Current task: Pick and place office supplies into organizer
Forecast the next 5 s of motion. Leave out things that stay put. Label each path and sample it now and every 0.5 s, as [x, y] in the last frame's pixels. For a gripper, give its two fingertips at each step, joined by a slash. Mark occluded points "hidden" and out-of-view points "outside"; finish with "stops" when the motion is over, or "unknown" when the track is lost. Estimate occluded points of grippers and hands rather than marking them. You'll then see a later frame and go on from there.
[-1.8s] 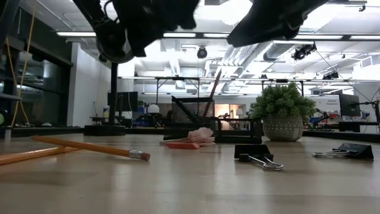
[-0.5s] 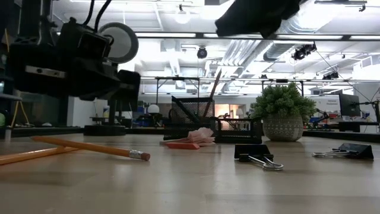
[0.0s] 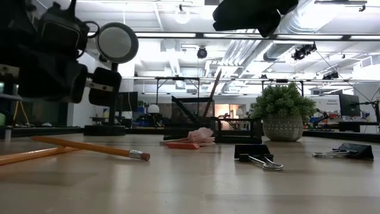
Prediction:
orange pencil with eraser: [90, 147] [90, 147] [90, 147] [90, 147] [90, 147] [90, 147] [90, 147] [85, 147] [96, 112] [124, 54] [129, 30]
robot's left gripper: [66, 83]/[66, 83] [68, 103]/[68, 103] [27, 87]/[27, 87] [50, 92]/[38, 93] [57, 117]/[31, 119] [55, 122]/[37, 123] [54, 139]/[35, 141] [39, 140]/[37, 140] [52, 119]/[51, 119] [98, 54]/[98, 55] [123, 30]/[123, 30]
robot's right gripper: [212, 15]/[214, 25] [208, 29]/[210, 36] [204, 42]/[206, 47] [194, 49]/[195, 54] [193, 49]/[194, 53] [193, 49]/[194, 53] [193, 48]/[195, 53] [193, 48]/[195, 53] [203, 49]/[203, 53] [208, 54]/[209, 55] [206, 49]/[208, 50]

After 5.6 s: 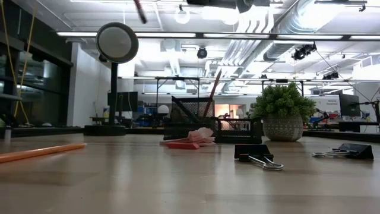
orange pencil with eraser: [135, 1] [152, 4] [162, 4] [163, 4] [169, 2] [174, 3] [174, 7] [174, 18] [173, 31] hidden hidden
robot's right gripper: outside outside [171, 5]/[174, 11] [167, 4]/[169, 14] outside/[168, 7] outside/[168, 4] [168, 2]/[168, 3] [171, 21]/[171, 22] [179, 43]/[179, 43] [215, 39]/[215, 38] [222, 45]/[221, 44]

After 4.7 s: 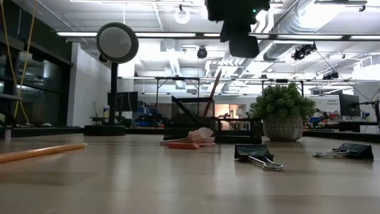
orange pencil with eraser: hidden hidden [216, 69] [212, 66] [206, 62] [202, 70] [207, 78] [211, 82] stops
robot's right gripper: [222, 39]/[222, 38] [222, 54]/[222, 53] [229, 58]/[229, 58] [231, 57]/[230, 56] [222, 51]/[221, 50] [213, 57]/[212, 56] [219, 62]/[218, 61] [220, 68]/[219, 67] [218, 73]/[216, 72] stops

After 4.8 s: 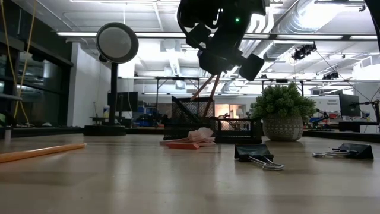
orange pencil with eraser: [210, 79] [210, 80] [210, 81] [210, 81] [210, 81] [210, 82] [210, 82] [210, 83] [209, 85] [207, 93] [215, 97]

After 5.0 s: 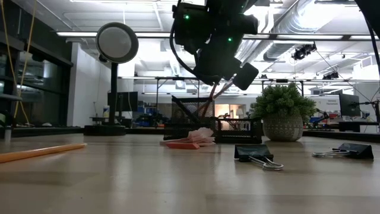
robot's right gripper: [218, 79]/[212, 74] [215, 73]/[208, 68] [211, 67]/[205, 61] [207, 45]/[202, 38] [218, 29]/[221, 25] [245, 68]/[245, 67] [248, 83]/[248, 83] [237, 85]/[237, 85] [232, 62]/[232, 62] [252, 50]/[252, 50] [267, 57]/[267, 57]

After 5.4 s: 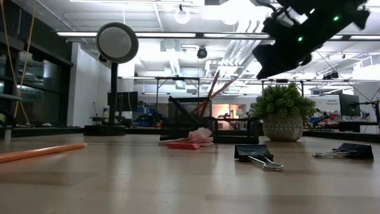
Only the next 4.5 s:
robot's right gripper: [257, 78]/[257, 78] [240, 85]/[240, 85] [230, 79]/[230, 79] [224, 70]/[224, 70] [225, 68]/[226, 69] [236, 76]/[241, 81] [233, 73]/[240, 80] [231, 78]/[237, 84] [226, 79]/[231, 84] [225, 75]/[225, 76]

